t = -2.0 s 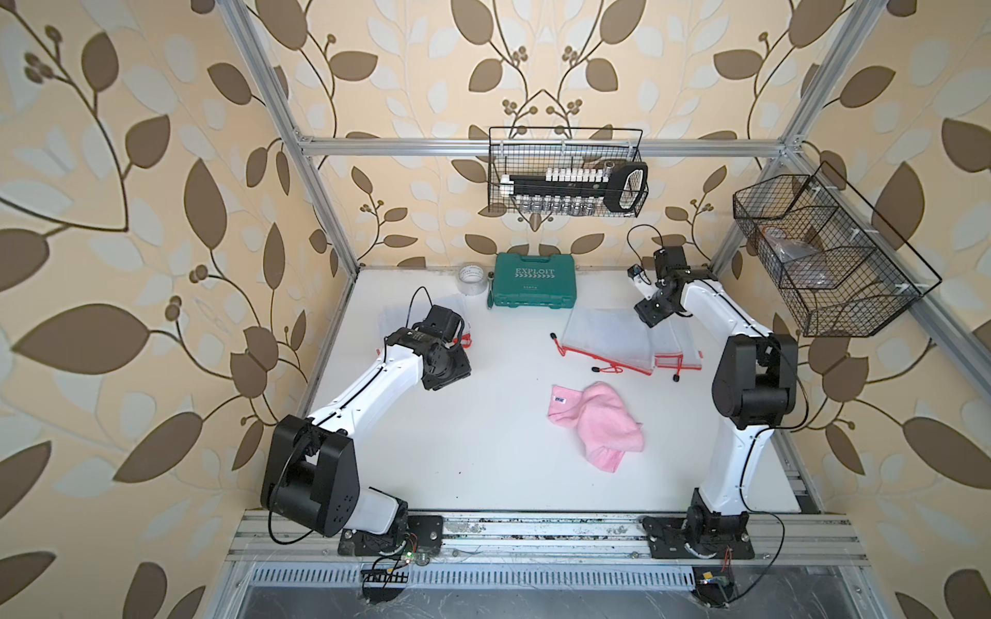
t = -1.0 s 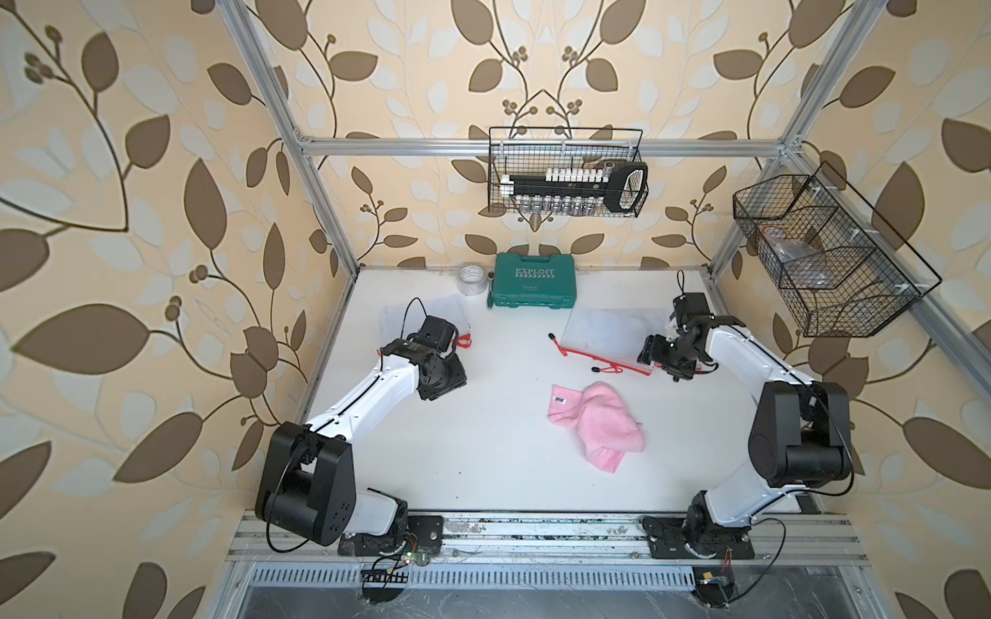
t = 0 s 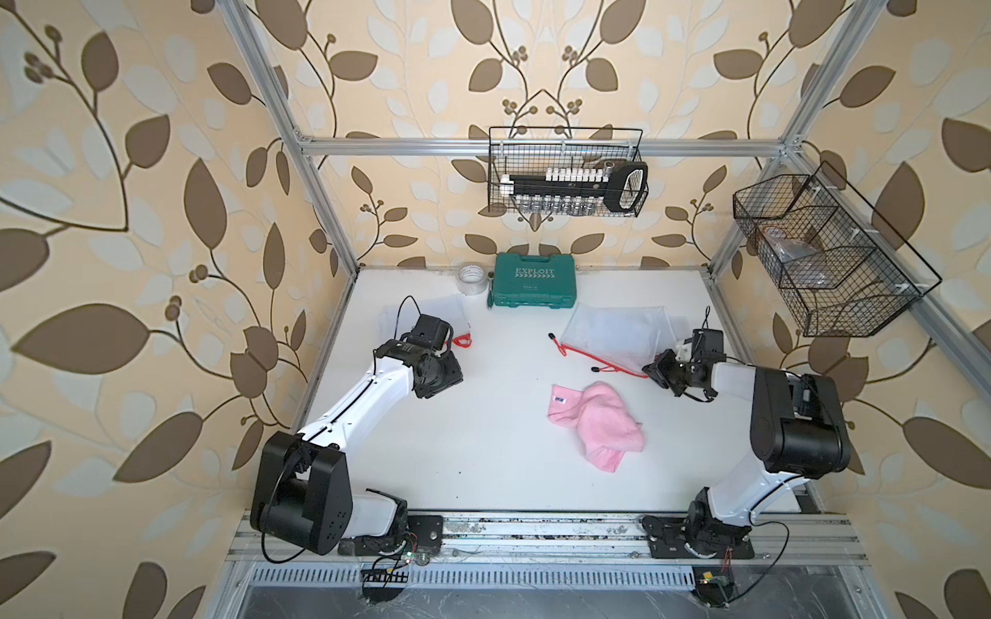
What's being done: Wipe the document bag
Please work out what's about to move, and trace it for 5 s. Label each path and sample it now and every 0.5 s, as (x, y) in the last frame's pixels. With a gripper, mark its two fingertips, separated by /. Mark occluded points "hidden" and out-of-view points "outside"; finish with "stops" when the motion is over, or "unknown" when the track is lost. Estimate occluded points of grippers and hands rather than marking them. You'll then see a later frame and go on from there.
translucent document bag with red zipper: (612, 340) (627, 334) stops
translucent document bag with red zipper: (424, 327) (424, 327) (424, 327) (424, 327) (424, 327) (424, 327) (432, 325) (438, 325) (446, 334) (452, 343) (458, 353)
robot's left gripper: (440, 384)/(456, 376) (436, 383)/(451, 374) (415, 380)/(429, 363) (390, 381)/(400, 363) (385, 371)/(394, 354) (382, 360)/(390, 345) (392, 355)/(396, 345) (403, 354)/(403, 354) (403, 352)/(403, 352) (410, 367)/(410, 367) (413, 373)/(413, 373)
robot's right gripper: (645, 369)/(647, 372) (663, 356)/(664, 357) (665, 358)/(686, 364) (622, 336)/(662, 338) (604, 344)/(642, 344) (600, 344)/(637, 344) (596, 345)/(633, 345) (590, 344)/(627, 343) (577, 350)/(613, 347) (550, 345)/(580, 347) (509, 355)/(528, 369)

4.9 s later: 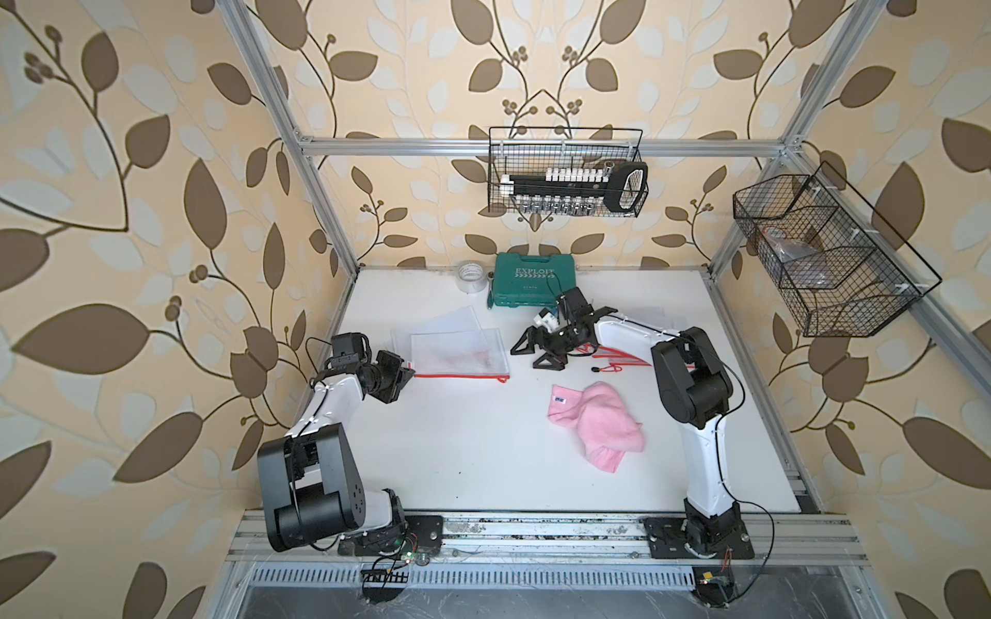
pink cloth: (599, 424) (599, 424) (600, 425) (600, 425) (601, 426) (602, 426) (610, 426) (610, 424) (610, 417) (577, 405) (543, 398)
translucent document bag with red zipper: (458, 353) (458, 356) (476, 381) (494, 406) (513, 432) (513, 419) stops
robot's left gripper: (412, 372)/(412, 372) (413, 373)/(413, 373) (411, 376)/(413, 372) (393, 371)/(399, 355) (445, 392)/(452, 383) (473, 424)/(483, 416) (480, 417)/(487, 412) (477, 417)/(482, 414) (477, 417)/(477, 417) stops
robot's right gripper: (513, 351)/(534, 365) (493, 363)/(508, 379) (498, 368)/(499, 369) (515, 352)/(516, 352) (564, 424)/(565, 424) (560, 414)/(562, 415) (554, 400)/(587, 398) (586, 432)/(623, 424) (610, 405)/(612, 404) (511, 409)/(512, 409) (574, 387)/(576, 386)

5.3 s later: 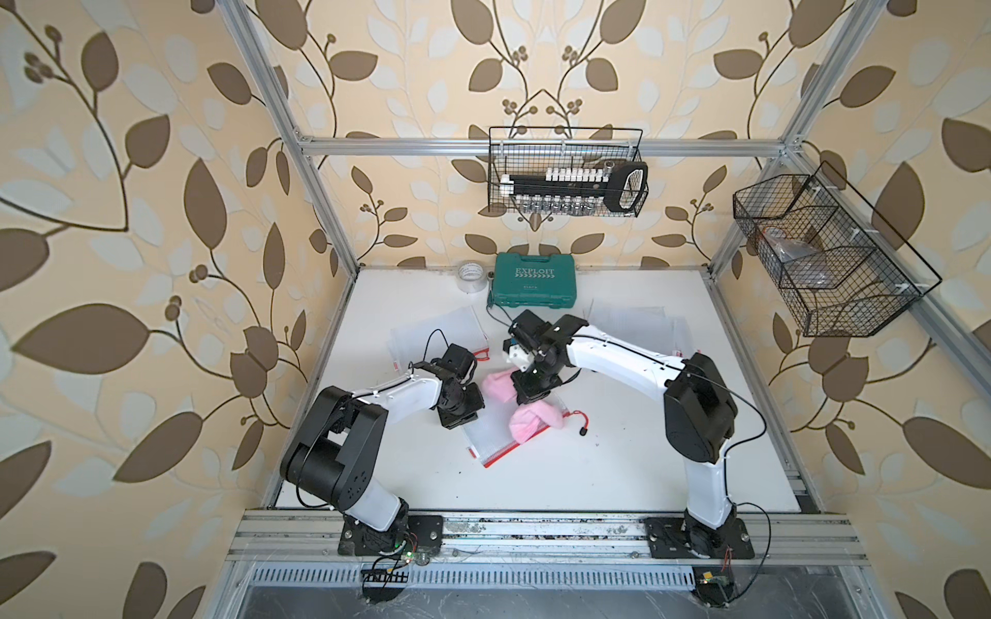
pink cloth: (522, 405) (509, 420) (506, 410) (526, 401) (526, 401) (526, 401) (525, 401) (525, 401) (524, 402) (557, 380) (582, 374)
translucent document bag with red zipper: (514, 415) (510, 416) (509, 416) (514, 407) (514, 406) (514, 405) (512, 409) (510, 412) (508, 412) (435, 389) (445, 398)
robot's left gripper: (475, 417)/(475, 417) (471, 418)/(471, 418) (469, 418)/(469, 418) (463, 416)/(470, 412) (456, 421)/(469, 412) (471, 409)/(480, 399) (474, 411)/(484, 399) (465, 428)/(474, 414) (469, 422)/(471, 419) (426, 362)/(426, 362) (446, 360)/(446, 360)
robot's right gripper: (522, 401)/(524, 401) (535, 406)/(537, 406) (503, 408)/(505, 407) (530, 403)/(531, 402) (529, 403)/(531, 403) (529, 403)/(530, 403) (525, 407)/(526, 407) (525, 406)/(526, 406) (525, 406)/(526, 406) (552, 381)/(554, 380) (576, 376)/(577, 376)

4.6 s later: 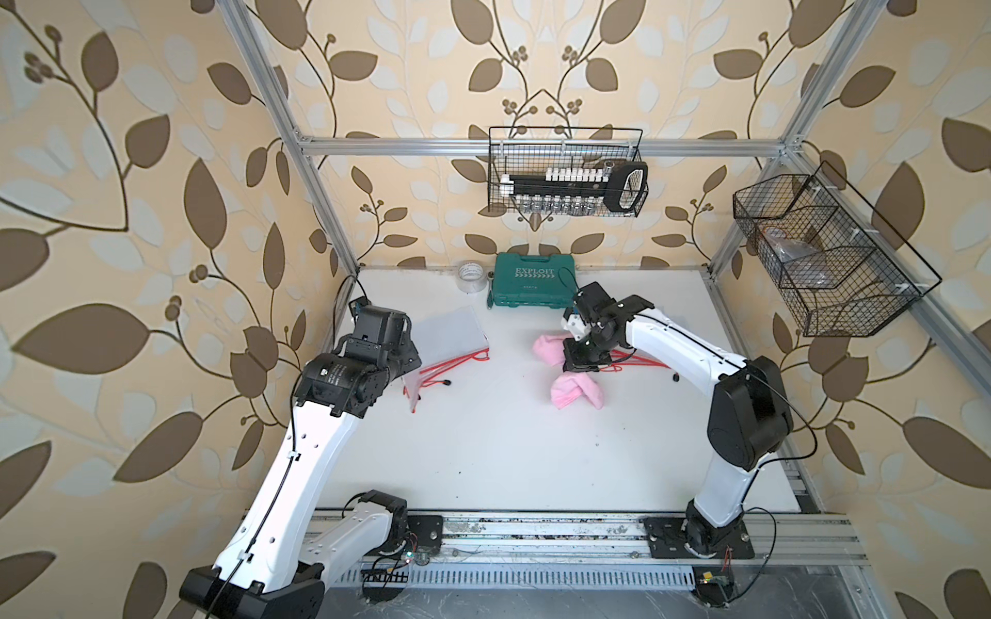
pink cloth: (570, 371) (586, 375) (596, 375) (563, 377) (541, 384) (542, 393) (546, 400) (550, 410) (587, 418) (601, 428) (608, 433)
translucent document bag with red zipper: (409, 381) (459, 404) (495, 410) (506, 409) (509, 407) (514, 404) (513, 399) (506, 402) stops
robot's left gripper: (399, 353)/(399, 353) (488, 386)/(488, 386) (552, 401)/(552, 401) (527, 388)/(537, 383) (474, 401)/(478, 399) (481, 406)/(481, 406) (481, 406)/(481, 406) (479, 411)/(479, 411) (463, 421)/(465, 420) (462, 408)/(466, 406) (474, 389)/(480, 385)
robot's right gripper: (566, 371)/(567, 371) (581, 377)/(583, 377) (595, 371)/(597, 371) (574, 370)/(576, 370) (497, 396)/(498, 395) (542, 392)/(543, 392) (504, 416)/(505, 415) (576, 398)/(577, 397) (585, 418)/(587, 417) (591, 423)/(630, 413) (616, 428)/(658, 422)

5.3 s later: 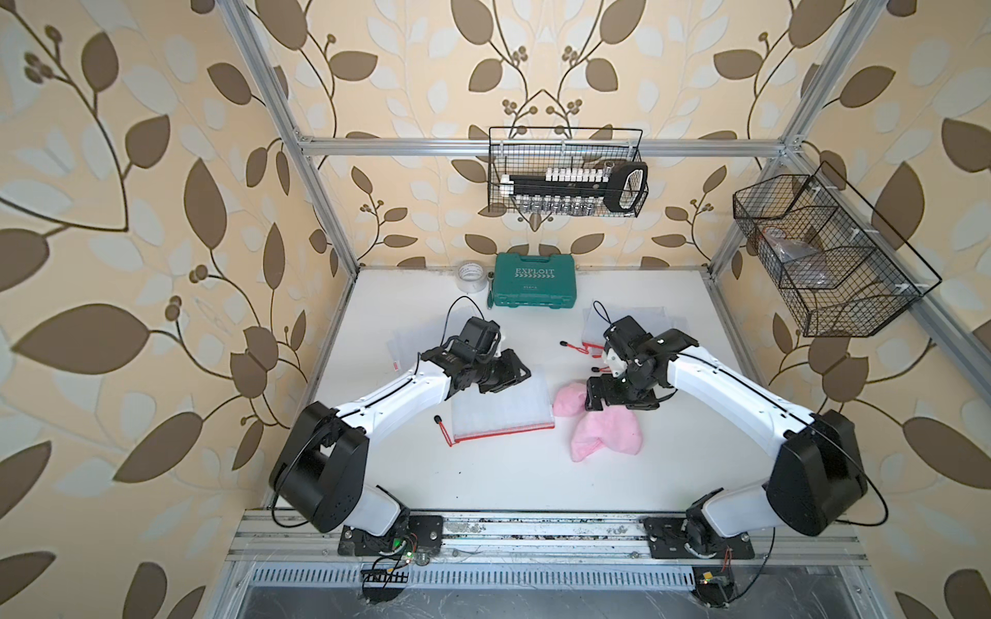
translucent document bag with red zipper: (502, 404) (502, 404) (495, 402) (495, 402) (494, 402) (496, 393) (501, 370) (505, 347) (601, 328) (630, 333) (630, 333)
translucent document bag with red zipper: (438, 340) (438, 340) (438, 340) (438, 340) (438, 340) (437, 338) (432, 331) (428, 325) stops
translucent document bag with red zipper: (434, 347) (434, 347) (434, 347) (434, 347) (434, 347) (432, 344) (428, 338) (424, 332) stops
robot's left gripper: (520, 378)/(530, 373) (584, 402)/(595, 399) (594, 425)/(598, 425) (563, 403)/(577, 404) (491, 388)/(503, 384) (480, 405)/(493, 401) (482, 402)/(494, 398) (470, 395)/(484, 390) (461, 382)/(476, 376) (456, 386)/(470, 379) (450, 384)/(464, 376)
robot's right gripper: (589, 407)/(628, 407) (585, 410)/(622, 414) (610, 364)/(651, 369) (588, 367)/(609, 370) (542, 389)/(561, 391) (520, 388)/(539, 392) (515, 393)/(524, 398) (516, 360)/(517, 360) (619, 324)/(620, 323) (655, 330)/(657, 330) (640, 328)/(674, 316)

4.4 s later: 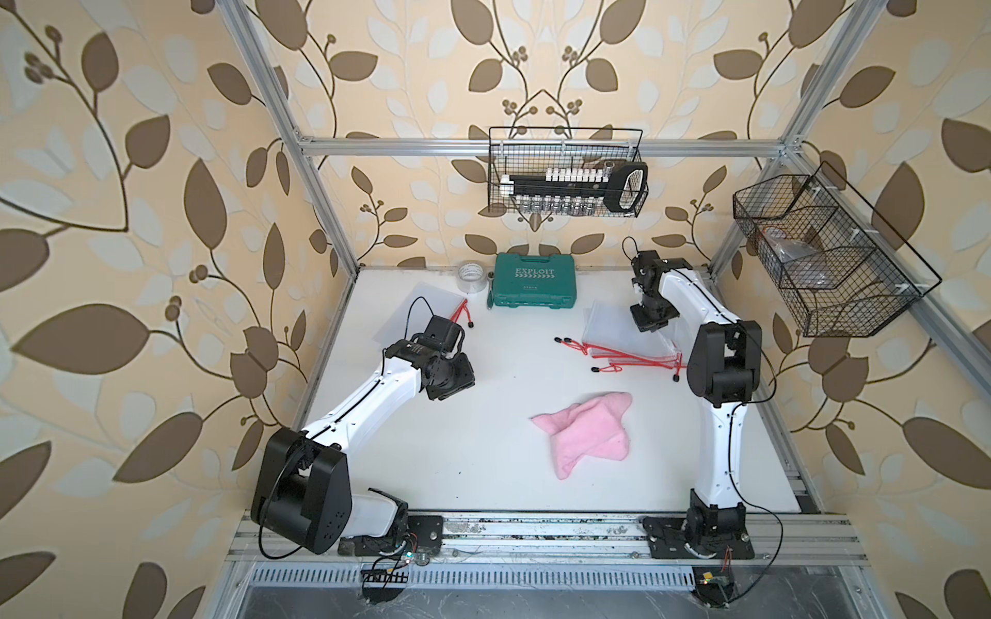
translucent document bag with red zipper: (424, 320) (425, 320) (425, 320) (426, 320) (426, 320) (426, 320) (426, 320) (418, 314) (409, 304) (428, 326) (466, 368)
robot's left gripper: (457, 387)/(471, 380) (452, 385)/(466, 378) (409, 380)/(421, 365) (412, 359)/(420, 345) (414, 346)/(423, 332) (424, 350)/(440, 345) (417, 355)/(433, 352) (425, 354)/(425, 354) (423, 352)/(423, 352) (453, 351)/(453, 351) (493, 445)/(493, 445)
robot's right gripper: (653, 329)/(654, 328) (640, 329)/(672, 317) (590, 314)/(625, 305) (555, 342)/(588, 333) (553, 345)/(585, 337) (553, 344)/(586, 335) (554, 347)/(587, 339) (555, 347)/(587, 339) (553, 348)/(586, 341) (555, 349)/(588, 344) (574, 420)/(610, 410)

